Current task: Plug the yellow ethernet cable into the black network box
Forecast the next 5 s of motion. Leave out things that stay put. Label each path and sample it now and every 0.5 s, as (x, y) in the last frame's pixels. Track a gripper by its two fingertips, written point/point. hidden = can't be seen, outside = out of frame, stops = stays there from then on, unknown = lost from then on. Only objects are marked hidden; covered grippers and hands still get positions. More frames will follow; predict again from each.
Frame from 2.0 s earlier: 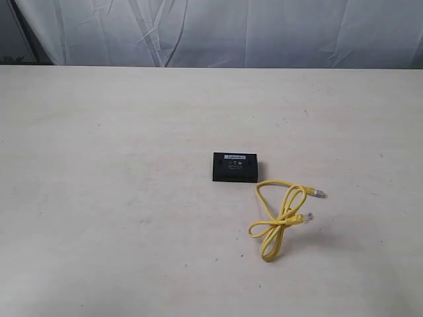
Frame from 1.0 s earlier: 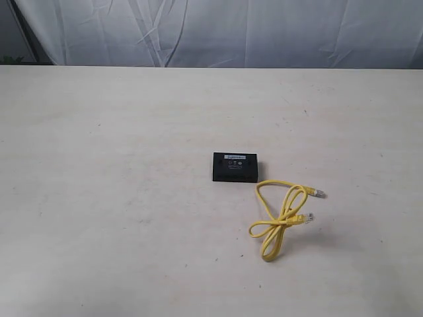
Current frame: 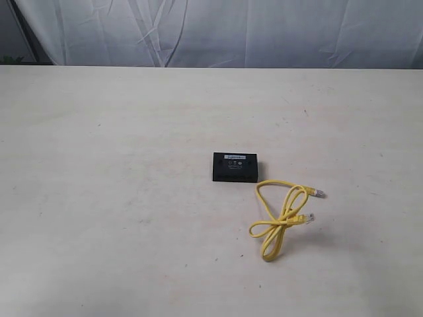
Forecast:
yellow ethernet cable: (281, 216) (281, 216) (281, 216) (281, 216) (281, 216) (281, 216) (281, 216) (276, 221) (249, 244) stops
robot's right gripper: outside outside outside outside outside (396, 139)/(396, 139) (343, 167)/(343, 167) (298, 189)/(298, 189) (267, 210)/(267, 210) (302, 164)/(302, 164) (303, 197)/(303, 197)

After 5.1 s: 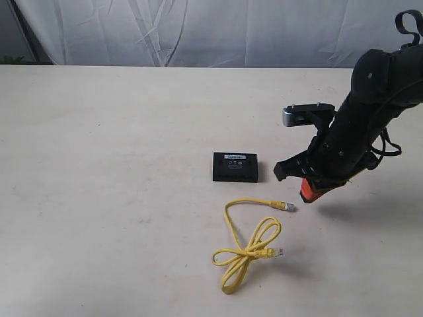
black network box: (235, 167) (235, 167) (235, 167) (250, 167) (270, 166) (290, 166) (297, 166) (298, 166) (300, 168) (302, 174) (304, 180)
robot's right gripper: (303, 199)/(303, 199) (288, 214)/(288, 214) (273, 175)/(273, 175) (237, 139)/(237, 139) (213, 161)/(213, 161) (264, 152)/(264, 152) (286, 134)/(286, 134) (288, 137)/(288, 137) (290, 149)/(290, 149) (296, 157)/(296, 157) (304, 133)/(304, 133)

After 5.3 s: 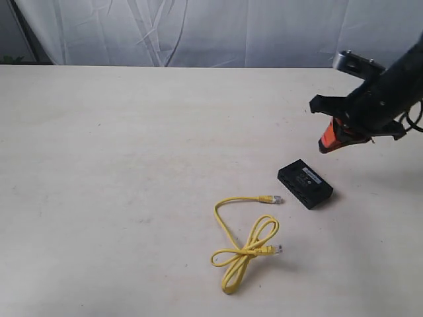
robot's right gripper: (320, 147)/(320, 147) (321, 161)/(321, 161) (312, 169)/(312, 169) stops

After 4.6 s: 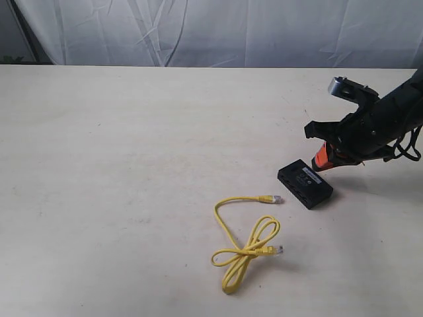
robot's left gripper: outside outside outside (28, 127)/(28, 127) (124, 156)/(124, 156) (198, 156)/(198, 156) (230, 178)/(230, 179) (258, 196)/(258, 197) (251, 203)/(251, 203) (258, 187)/(257, 200) (255, 193)/(254, 210)
robot's right gripper: (313, 167)/(313, 167) (313, 167)/(313, 167) (311, 166)/(311, 166) (311, 166)/(311, 166) (309, 168)/(309, 168) (326, 156)/(326, 156) (342, 144)/(342, 144) (343, 142)/(343, 142) stops

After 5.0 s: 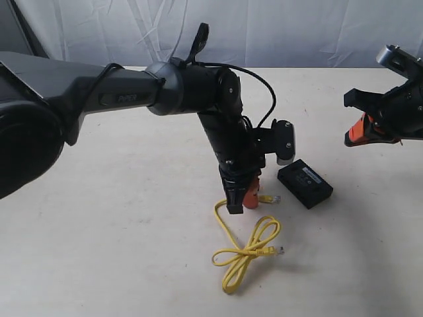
yellow ethernet cable: (246, 242) (240, 231) (240, 225) (249, 229) (252, 230) (252, 230) (256, 228) stops
robot's left gripper: (255, 193)/(254, 210) (244, 195)/(244, 197) (246, 186)/(246, 188) (253, 184)/(254, 187) (256, 184)/(257, 186) (258, 182)/(258, 184) (265, 181)/(266, 183) (267, 178)/(268, 180) stops
robot's right gripper: (345, 140)/(345, 140) (345, 139)/(345, 139) (337, 152)/(337, 152) (331, 156)/(331, 156) (326, 158)/(326, 158) (315, 160)/(315, 160) (311, 160)/(311, 160) (318, 153)/(318, 153) (323, 161)/(323, 161) (317, 166)/(317, 166) (334, 162)/(334, 162)

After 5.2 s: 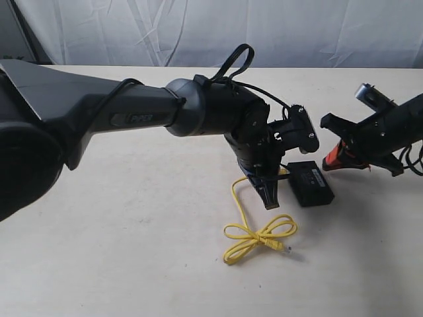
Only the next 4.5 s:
black network box: (311, 184) (308, 185) (303, 184) (299, 183) (300, 181) (301, 180) (303, 182) (302, 184) stops
robot's left gripper: (268, 177)/(269, 179) (265, 179)/(266, 181) (261, 181)/(261, 183) (254, 181)/(255, 183) (257, 176)/(258, 178) (257, 176)/(258, 178) (258, 176)/(258, 178) (262, 181)/(263, 183) (259, 183)/(259, 185) (259, 183)/(259, 185)
robot's right gripper: (324, 165)/(324, 165) (325, 165)/(325, 165) (314, 157)/(314, 157) (328, 134)/(328, 134) (330, 134)/(330, 134) (320, 161)/(320, 161) (313, 170)/(313, 170) (308, 170)/(308, 170) (301, 170)/(301, 170) (301, 170)/(301, 170)

